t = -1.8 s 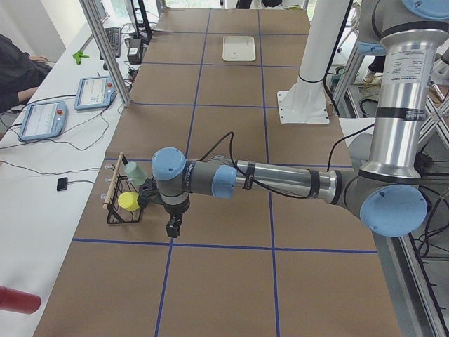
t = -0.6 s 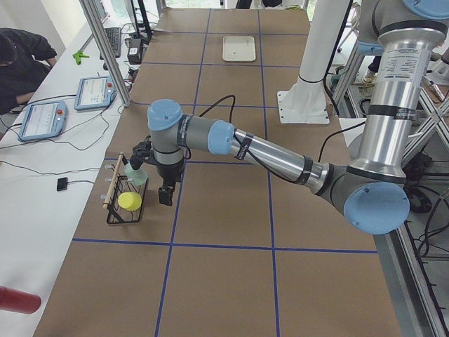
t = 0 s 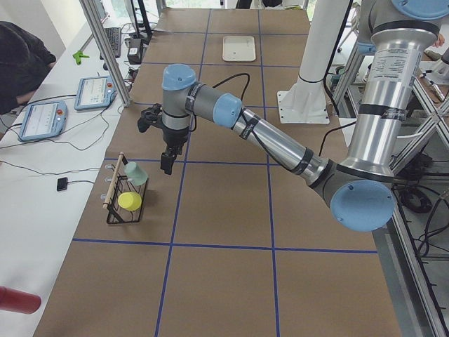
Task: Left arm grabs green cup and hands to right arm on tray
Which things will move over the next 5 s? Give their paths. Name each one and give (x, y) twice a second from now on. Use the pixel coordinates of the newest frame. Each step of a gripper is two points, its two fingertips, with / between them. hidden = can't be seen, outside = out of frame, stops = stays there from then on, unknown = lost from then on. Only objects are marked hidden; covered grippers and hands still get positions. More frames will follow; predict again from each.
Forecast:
robot's left gripper: (168, 176)/(178, 158) (168, 161)/(176, 144) (153, 166)/(159, 148) (146, 173)/(150, 156) (142, 171)/(145, 155) (138, 176)/(141, 160) (135, 177)/(138, 161) (133, 177)/(136, 162) (132, 178)/(135, 163) stops

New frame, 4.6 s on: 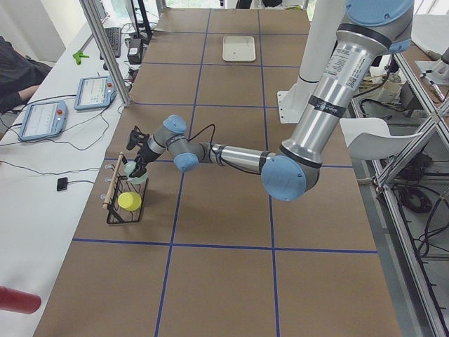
pale green cup: (136, 173) (132, 169) (127, 166) (122, 159) (117, 151) (114, 144) (117, 137) (138, 119) (165, 98) (179, 86) (191, 74)
robot's left gripper: (132, 177)/(134, 165) (129, 175)/(132, 164) (123, 171)/(126, 160) (122, 163)/(125, 151) (114, 155)/(117, 142) (108, 148)/(111, 135) (115, 143)/(113, 129) (141, 126)/(137, 112) (165, 106)/(159, 93) (182, 93)/(175, 81) (197, 81)/(188, 70)
robot's right gripper: (223, 8)/(221, 3) (223, 8)/(221, 3) (223, 8)/(221, 3) (223, 8)/(221, 3) (221, 7)/(220, 2) (215, 9)/(213, 3) (201, 9)/(201, 4) (195, 12)/(196, 10) (192, 18)/(195, 20) (198, 27)/(199, 31) (204, 34)/(202, 40)

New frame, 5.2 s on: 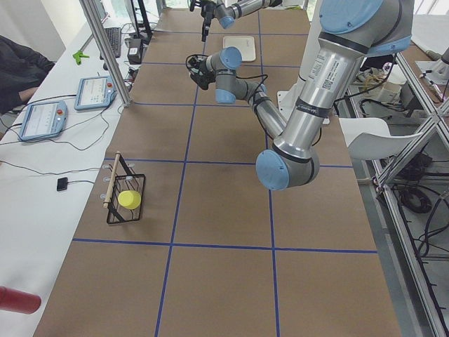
pale green cup: (195, 69) (201, 64) (207, 59) (211, 56) (214, 54) (217, 53) stops
robot's left gripper: (201, 77)/(191, 67) (205, 67)/(195, 59) (214, 61)/(203, 53) (217, 57)/(207, 49) (221, 54)/(210, 47) (224, 54)/(213, 47) (225, 54)/(215, 48) stops
robot's right gripper: (207, 37)/(204, 43) (212, 41)/(207, 48) (217, 44)/(211, 52) (219, 43)/(213, 52) (219, 43)/(214, 52) (220, 44)/(215, 53) (220, 46)/(215, 53) (220, 47)/(216, 53) (219, 49)/(216, 53) stops

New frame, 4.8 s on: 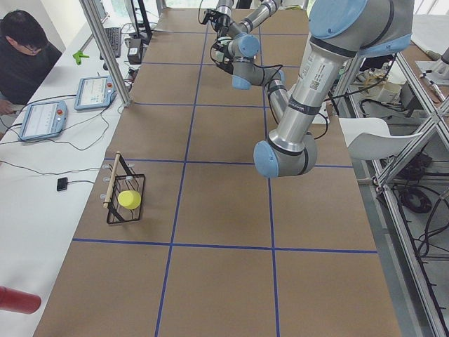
pale green cup: (220, 53) (217, 51) (214, 49) (211, 47) (204, 39) (196, 29) (200, 26) (205, 24) (212, 24) (223, 29) (233, 34)
robot's left gripper: (228, 56)/(217, 49) (229, 59)/(215, 50) (229, 60)/(214, 51) (229, 61)/(214, 52) (228, 63)/(213, 52) (226, 67)/(213, 55) (226, 72)/(213, 60) (226, 74)/(213, 62) (225, 75)/(212, 63) (225, 77)/(213, 64) (222, 85)/(213, 70)
robot's right gripper: (219, 51)/(218, 53) (218, 52)/(218, 52) (217, 52)/(217, 53) (211, 50)/(211, 51) (197, 40)/(197, 41) (194, 29)/(194, 29) (201, 28)/(200, 28) (204, 25)/(204, 24) (210, 19)/(210, 19) (225, 25)/(224, 24) (230, 31)/(230, 31)

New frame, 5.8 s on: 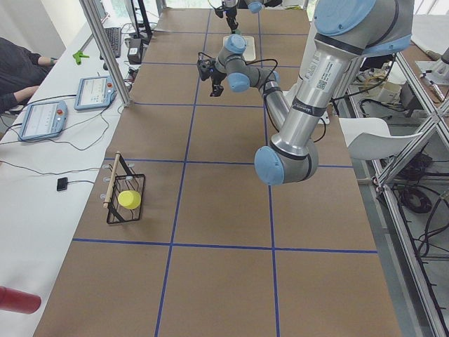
robot's left gripper: (211, 96)/(207, 80) (205, 101)/(201, 85) (199, 112)/(197, 96) (191, 129)/(191, 113) (188, 153)/(191, 136) (192, 180)/(198, 161) (197, 215)/(204, 193) (206, 230)/(211, 206) (213, 242)/(216, 217) stops
robot's right gripper: (234, 36)/(233, 36) (236, 39)/(235, 39) (236, 41)/(236, 41) (237, 40)/(232, 36) (230, 29)/(227, 23) (218, 15)/(216, 10) (217, 10)/(215, 4) (220, 5)/(220, 0) (225, 5)/(224, 1) stops

